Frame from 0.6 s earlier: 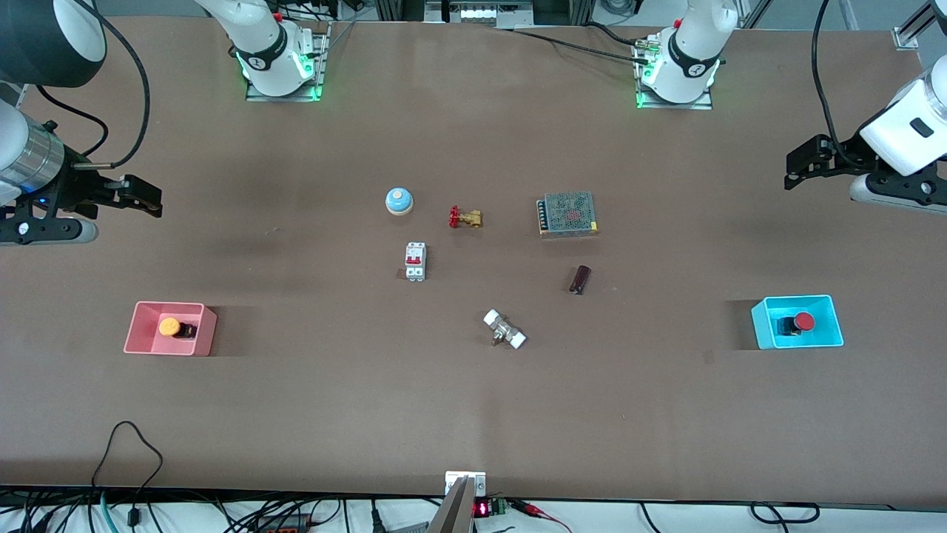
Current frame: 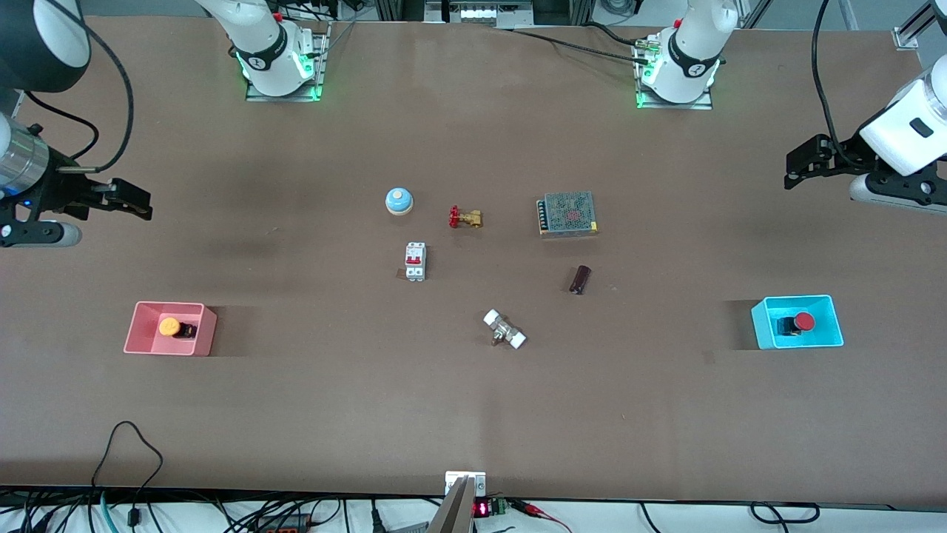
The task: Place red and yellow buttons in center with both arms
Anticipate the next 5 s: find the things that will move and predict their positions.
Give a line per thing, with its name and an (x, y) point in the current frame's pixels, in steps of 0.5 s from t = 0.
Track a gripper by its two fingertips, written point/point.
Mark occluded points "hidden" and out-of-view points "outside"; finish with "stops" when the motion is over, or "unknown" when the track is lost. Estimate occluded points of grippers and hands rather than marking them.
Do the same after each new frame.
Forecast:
yellow push button: (176, 327) (176, 327) (176, 327) (176, 327) hidden hidden hidden hidden (176, 327) (178, 325) (202, 295)
robot's left gripper: (787, 185)/(848, 195) (788, 184)/(849, 193) (792, 211)/(850, 219) (811, 252)/(864, 256) (809, 313)/(858, 313) (794, 326)/(839, 326) (783, 329)/(826, 329) (778, 325)/(819, 324) (776, 328)/(816, 327) (774, 327)/(809, 327) (783, 328)/(798, 328)
robot's right gripper: (89, 215)/(147, 215) (96, 240)/(150, 242) (104, 281)/(153, 284) (114, 311)/(159, 315) (129, 329)/(172, 332) (145, 329)/(186, 331) (147, 329)/(188, 329) (155, 329)/(189, 329) (165, 329)/(185, 329) (165, 330)/(183, 329) (143, 308)/(163, 306)

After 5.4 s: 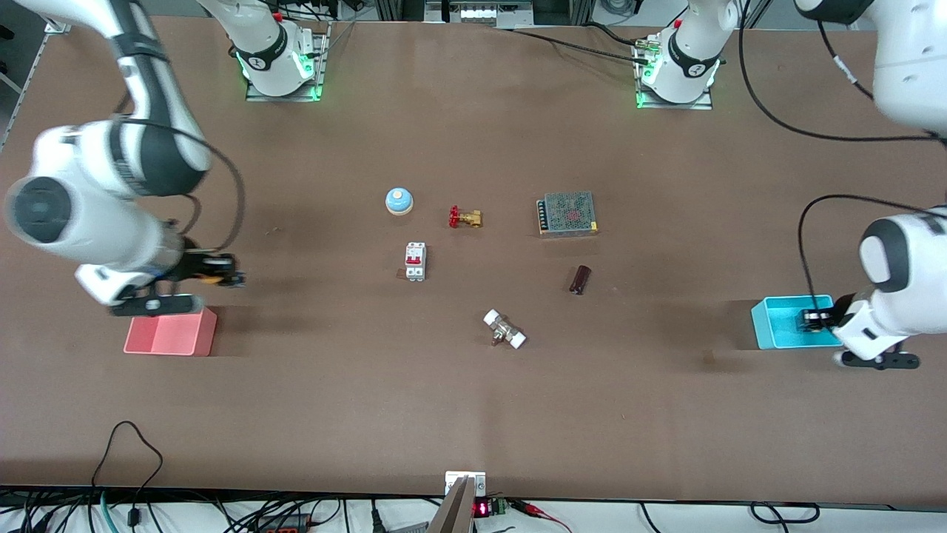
yellow push button: (222, 269) (292, 269) (306, 272) (313, 274) stops
red push button: (817, 318) (777, 306) (690, 291) (628, 276) stops
robot's left gripper: (803, 322)/(819, 323) (774, 307)/(791, 309) (660, 290)/(676, 289) (626, 282)/(640, 281) (624, 275)/(638, 274) (621, 274)/(635, 273) (613, 276)/(648, 273) (652, 274)/(699, 274) (734, 240)/(792, 248) (788, 204)/(852, 213) (782, 175)/(845, 182)
robot's right gripper: (211, 277)/(232, 276) (287, 277)/(305, 276) (294, 279)/(312, 277) (300, 278)/(320, 276) (299, 278)/(323, 276) (275, 292)/(317, 289) (191, 277)/(242, 279) (110, 207)/(171, 211) (100, 195)/(161, 198) (103, 194)/(163, 197) (114, 194)/(172, 197)

